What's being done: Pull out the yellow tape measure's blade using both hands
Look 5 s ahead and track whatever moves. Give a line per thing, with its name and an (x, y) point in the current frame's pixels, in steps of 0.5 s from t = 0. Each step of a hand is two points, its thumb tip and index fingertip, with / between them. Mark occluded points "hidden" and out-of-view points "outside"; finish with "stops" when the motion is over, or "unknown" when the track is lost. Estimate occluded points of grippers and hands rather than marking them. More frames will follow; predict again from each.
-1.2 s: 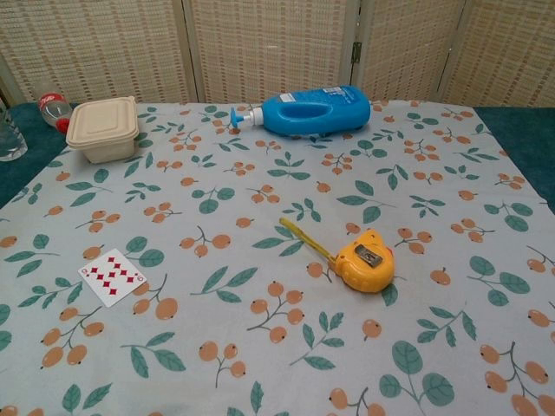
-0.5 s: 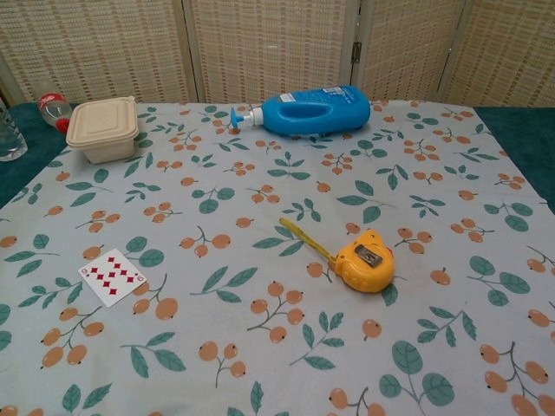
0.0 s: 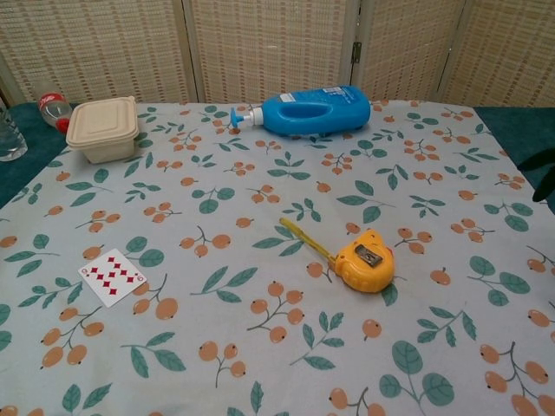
yellow tape measure: (363, 261) (363, 261) (355, 264) (339, 271) (334, 274) (336, 273) (348, 255) (355, 252) (355, 252) (364, 250) (344, 220)
right robot hand: (553, 247)/(519, 168) (448, 276)/(408, 211) (394, 280)/(360, 218) (335, 282)/(304, 220) (316, 284)/(288, 219) (318, 283)/(298, 218) (351, 272)/(326, 208) (361, 271)/(329, 210) (356, 274)/(325, 223) (368, 269)/(337, 228) (346, 238)/(322, 197)

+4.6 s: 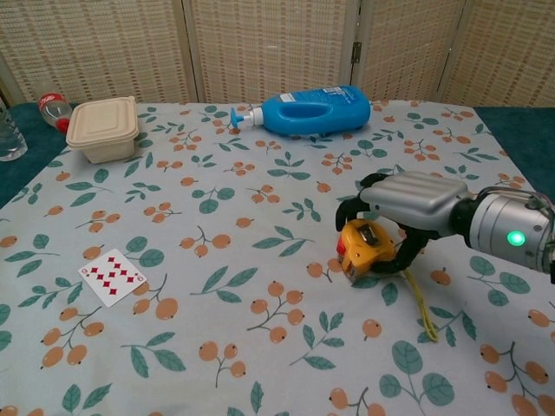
yellow tape measure: (367, 250) (338, 213) (282, 172) (238, 150) (227, 149) (226, 154) (227, 158) (227, 160) (227, 159) (234, 155) (272, 150)
left robot hand: outside (20, 165)/(51, 81) (100, 141)/(128, 48) (182, 135)/(211, 37) (211, 146)/(243, 50) (218, 148)/(246, 60) (215, 148)/(240, 76) (211, 137)/(232, 96) (208, 127)/(220, 115) (197, 112)/(203, 108) (140, 80)/(146, 74)
right robot hand: (371, 268)/(340, 229) (340, 231)/(317, 189) (279, 186)/(272, 144) (233, 159)/(239, 120) (220, 158)/(229, 120) (219, 163)/(228, 125) (220, 167)/(229, 129) (220, 169)/(230, 131) (220, 167)/(231, 131) (229, 164)/(238, 128) (271, 162)/(276, 125)

